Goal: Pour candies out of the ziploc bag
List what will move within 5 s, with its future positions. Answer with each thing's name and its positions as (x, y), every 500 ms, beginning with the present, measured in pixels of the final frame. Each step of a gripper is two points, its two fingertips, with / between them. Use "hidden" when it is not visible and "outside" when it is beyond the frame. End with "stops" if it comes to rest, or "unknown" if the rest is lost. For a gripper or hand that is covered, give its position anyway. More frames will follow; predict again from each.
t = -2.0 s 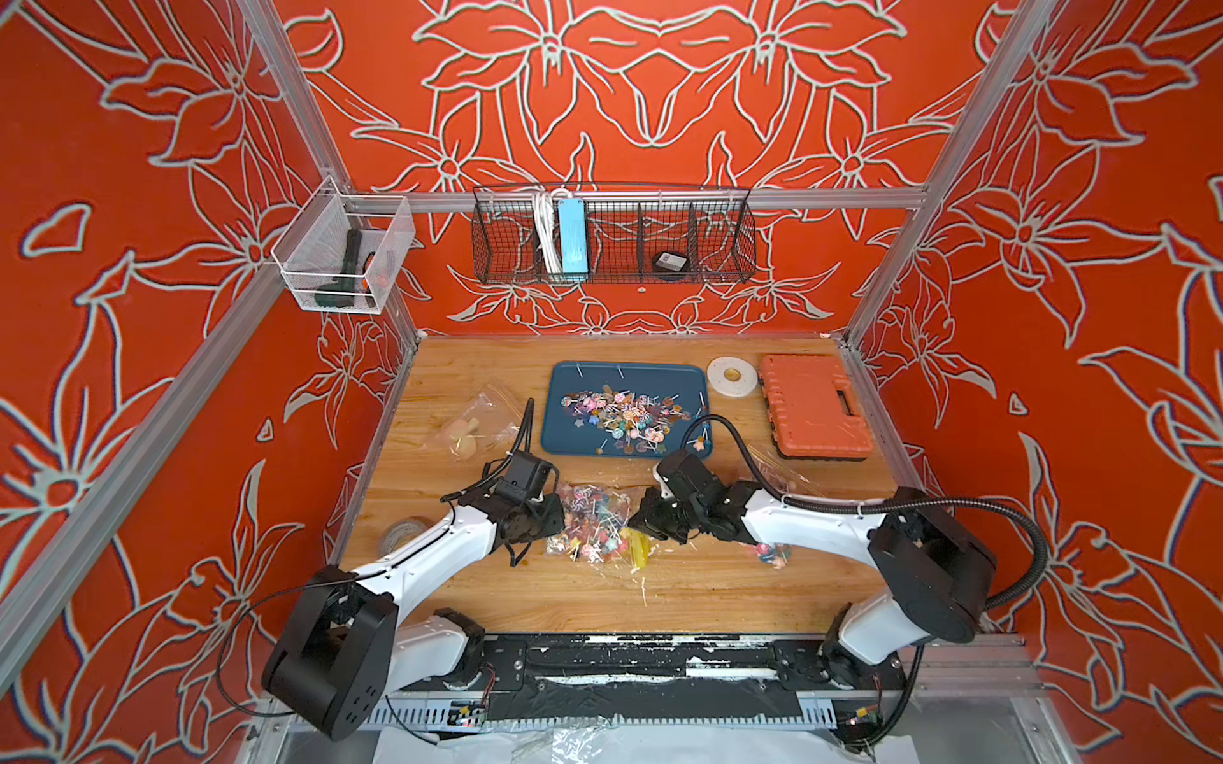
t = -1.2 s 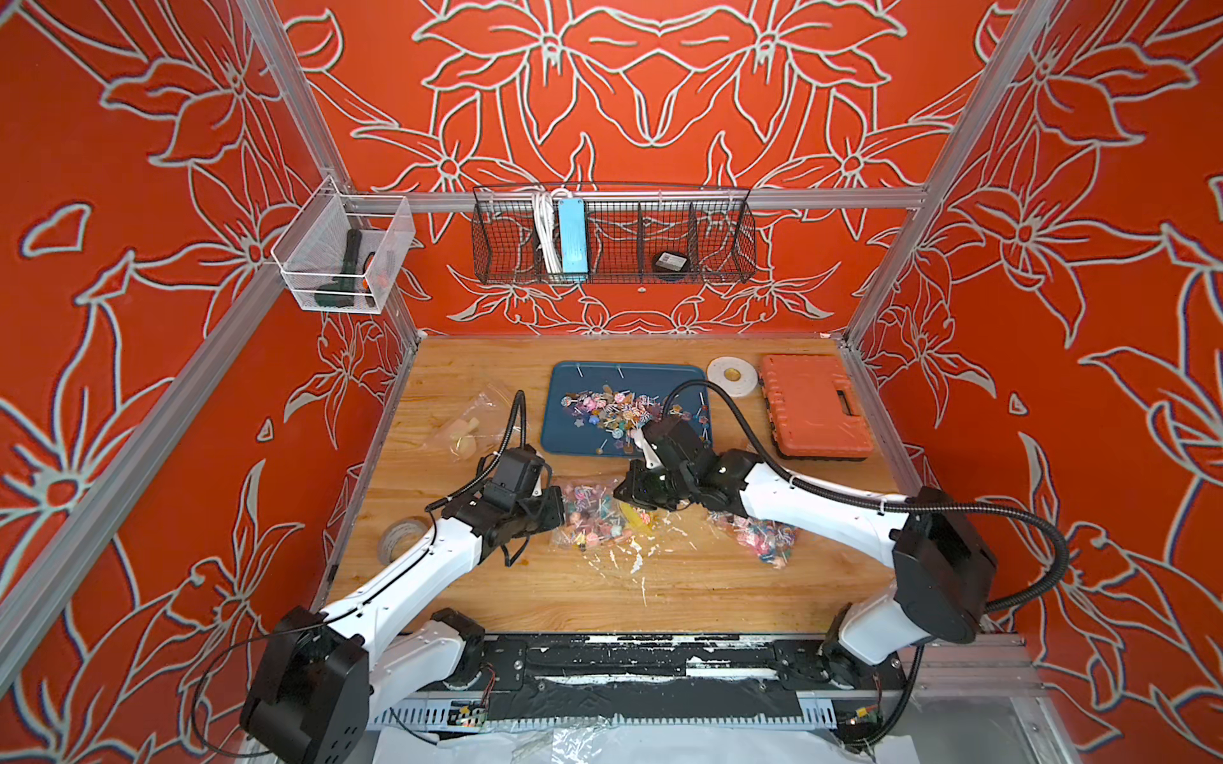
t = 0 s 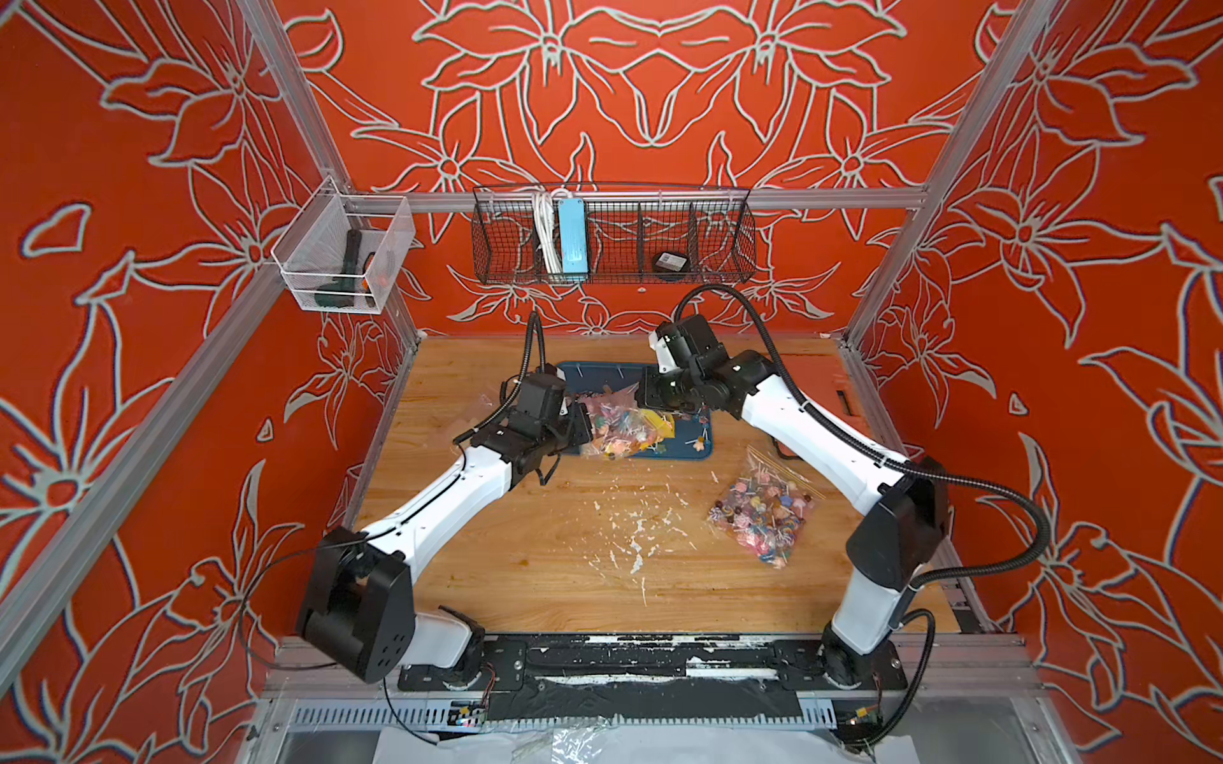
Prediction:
ziploc bag with yellow zipper: (625, 424) (634, 411) (640, 410) (637, 407) (635, 404) (632, 401) (616, 399) (610, 397) (602, 395) (593, 393) (583, 392)
left gripper: (587, 424)/(587, 430) (609, 396)/(609, 402) (621, 385)/(621, 391) (621, 380)/(620, 385) (621, 375)/(618, 380) (620, 370)/(616, 374) (607, 369)/(603, 373) (602, 367)/(598, 371) (600, 362)/(596, 366) stops
right gripper: (638, 397)/(640, 403) (651, 386)/(653, 392) (663, 386)/(665, 392) (662, 389)/(664, 395) (661, 392)/(662, 398) (658, 395)/(660, 401) (643, 395)/(645, 401) (635, 395)/(637, 401) (622, 391)/(624, 397) (609, 389)/(611, 395) (595, 386)/(597, 391)

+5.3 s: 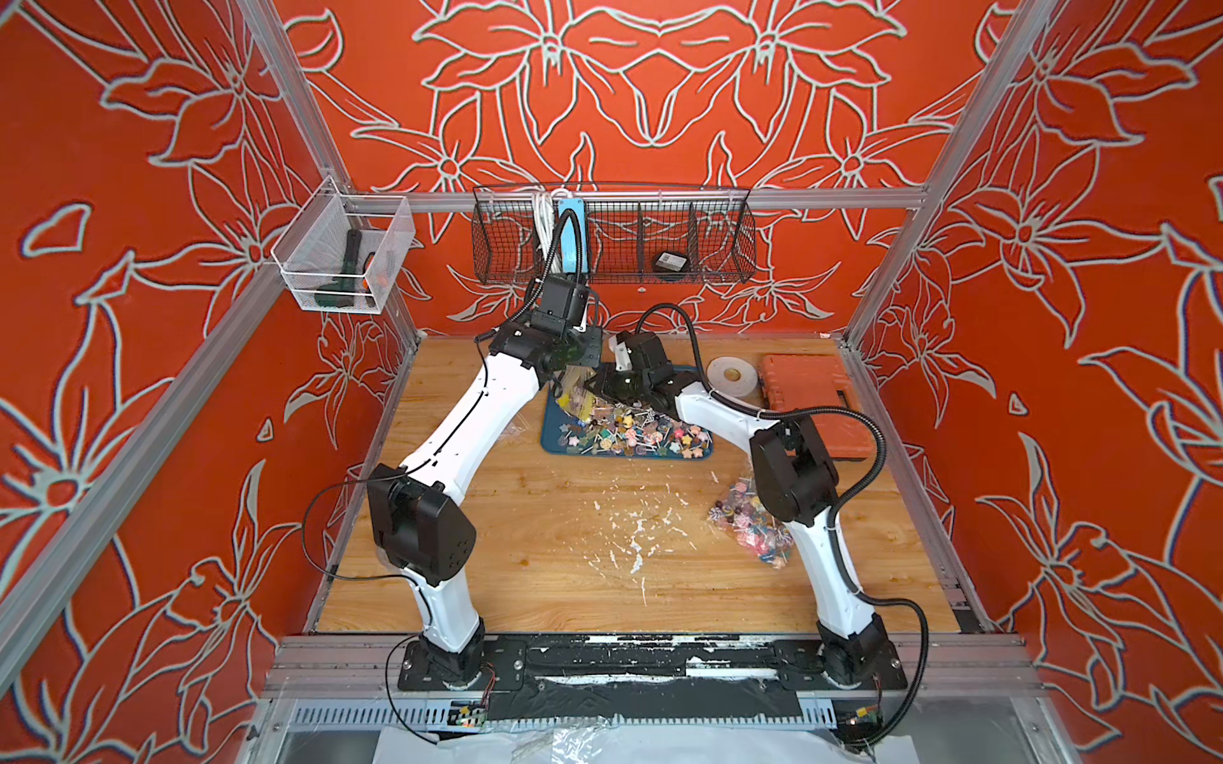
ziploc bag with yellow zipper: (577, 392) (571, 395) (556, 443) (493, 491) (485, 514) (490, 521) stops
clear ziploc bag of candies: (761, 512) (761, 512) (761, 512) (761, 512) (761, 512) (761, 512) (761, 512) (761, 512) (758, 511) (740, 508) (731, 513)
left gripper: (592, 361)/(589, 365) (583, 367)/(579, 371) (522, 424)/(518, 428) (461, 460)/(457, 464) (461, 432)/(445, 441) (496, 414)/(488, 431) (559, 416)/(555, 439) (643, 464)/(635, 486) (659, 495)/(650, 516) (648, 497)/(639, 520) (635, 501)/(626, 524)
right gripper: (587, 384)/(589, 390) (581, 386)/(583, 392) (581, 439)/(583, 445) (526, 493)/(527, 499) (526, 497)/(529, 506) (593, 482)/(598, 500) (681, 477)/(686, 497) (759, 494)/(761, 514) (766, 508)/(767, 523) (732, 529)/(736, 536) (693, 536)/(698, 546)

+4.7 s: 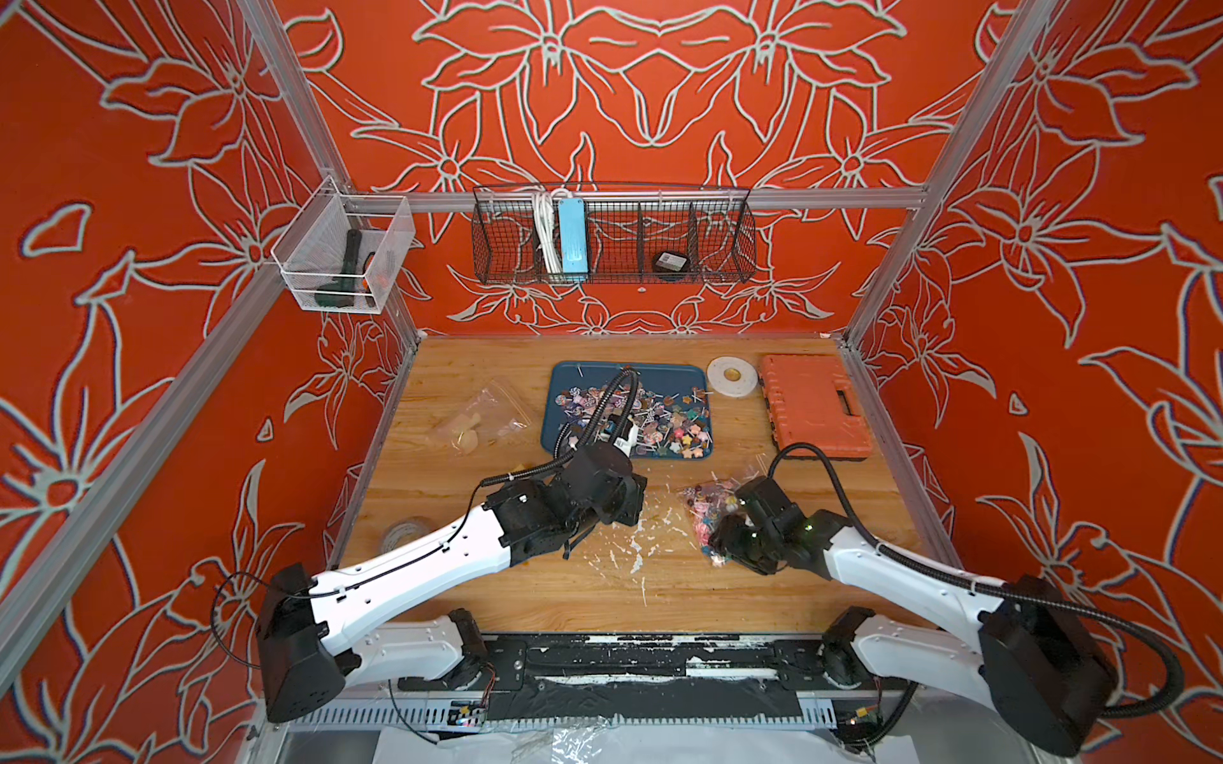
clear ziploc bag of candies: (732, 512) (730, 513) (730, 515) (730, 516) (730, 516) (730, 516) (730, 516) (698, 517) (668, 518) (654, 517) (654, 516)
left gripper: (642, 499)/(633, 521) (632, 502)/(623, 526) (665, 518)/(656, 543) (711, 530)/(701, 555) (735, 526)/(722, 552) (761, 516)/(749, 540) (761, 523)/(755, 533) (722, 522)/(717, 530) (685, 514)/(679, 522) (695, 513)/(683, 530) (747, 525)/(733, 548)
right gripper: (713, 541)/(717, 548) (683, 533)/(688, 545) (753, 509)/(753, 525) (789, 503)/(785, 519) (786, 502)/(782, 518) (778, 504)/(776, 516) (769, 513)/(771, 519) (730, 523)/(732, 528) (699, 527)/(701, 534) (722, 511)/(724, 524) (762, 503)/(763, 518)

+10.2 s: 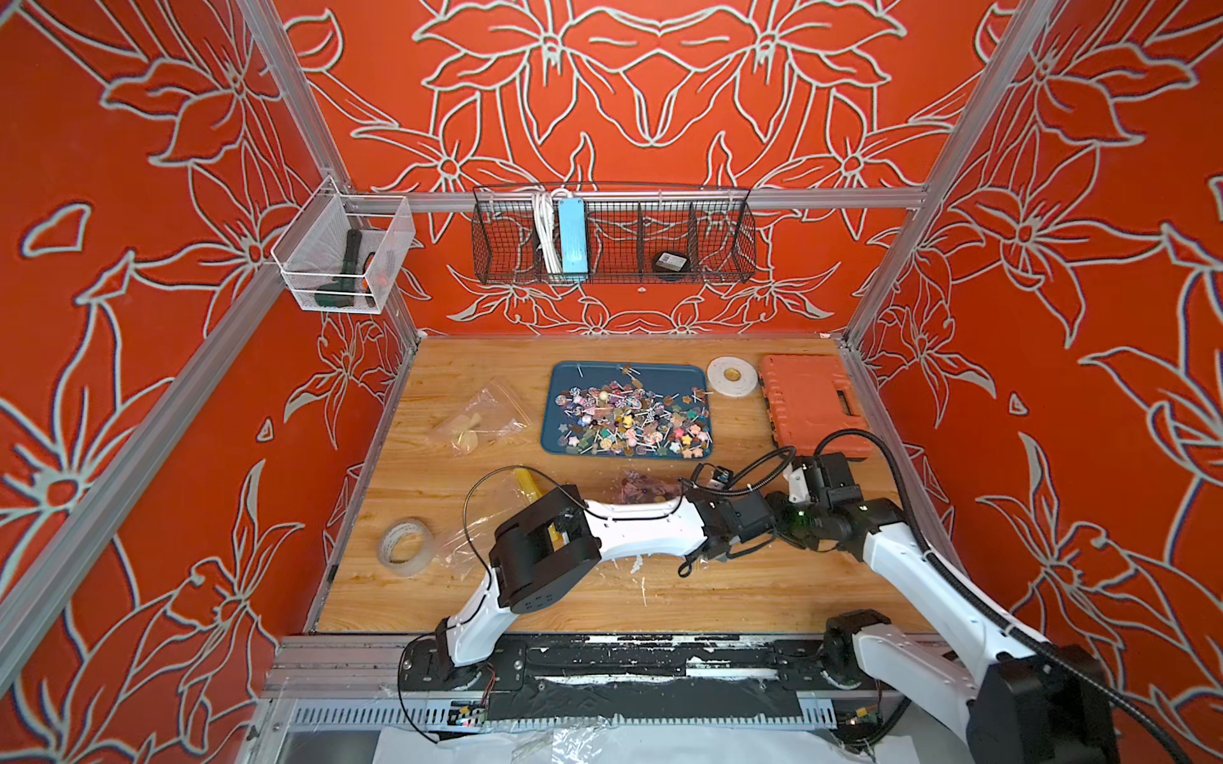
left gripper: (774, 514)/(764, 533) (748, 512)/(737, 531) (740, 511)/(728, 530) (737, 510)/(725, 529) (729, 512)/(716, 532) (715, 514)/(701, 535) (695, 512)/(684, 533) stops
right gripper: (764, 502)/(766, 520) (743, 501)/(745, 521) (727, 504)/(729, 524) (720, 506)/(722, 525) (717, 505)/(719, 524) (708, 504)/(710, 520) (700, 501)/(702, 510) (704, 519)/(706, 525) (702, 519)/(704, 524) (698, 515)/(700, 521) (694, 512)/(696, 518)

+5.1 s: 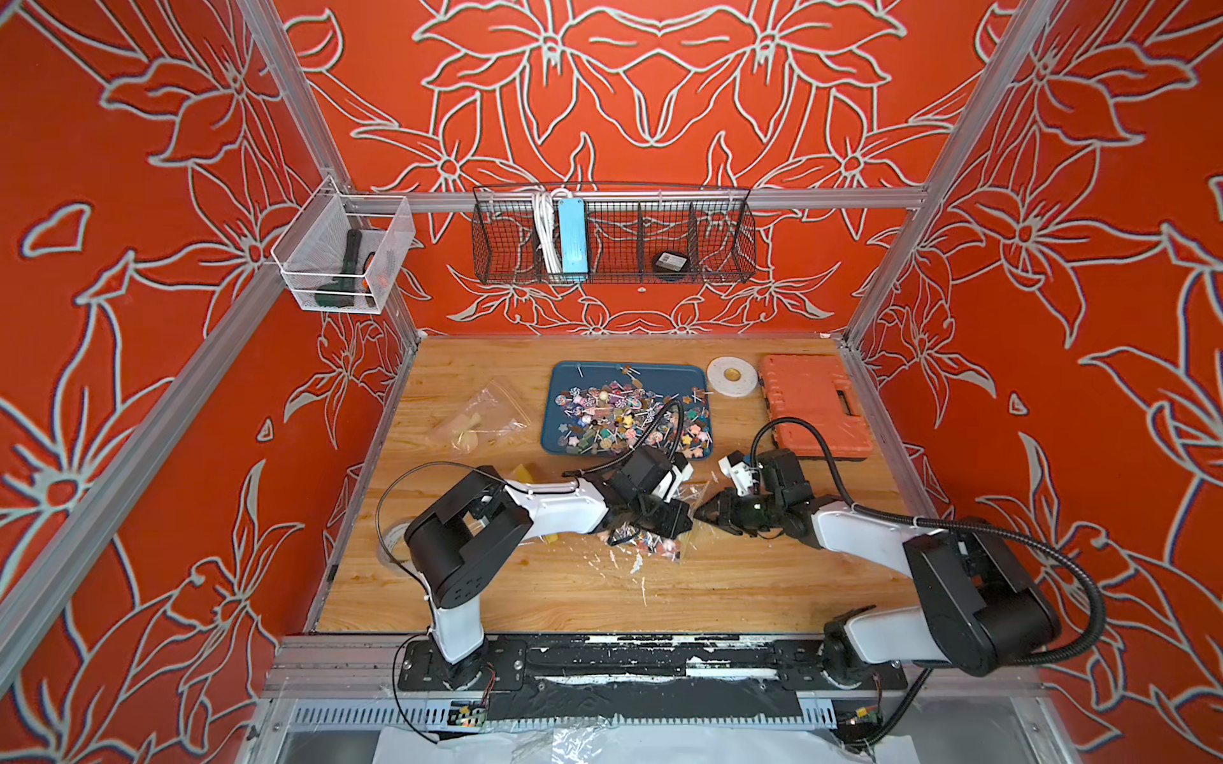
left gripper: (692, 518)/(688, 527) (692, 518)/(688, 527) (692, 518)/(688, 527) (691, 514)/(687, 524) (690, 508)/(684, 520) (696, 499)/(690, 510) (709, 506)/(702, 519) (712, 515)/(704, 529) (706, 512)/(698, 525) (689, 499)/(682, 511) (673, 485)/(665, 497)
right gripper: (694, 512)/(696, 518) (693, 512)/(694, 518) (693, 512)/(695, 518) (701, 515)/(703, 521) (713, 520)/(715, 527) (717, 521)/(719, 529) (723, 513)/(727, 524) (720, 498)/(732, 519) (719, 496)/(731, 524) (710, 498)/(729, 526) (701, 500)/(726, 527)

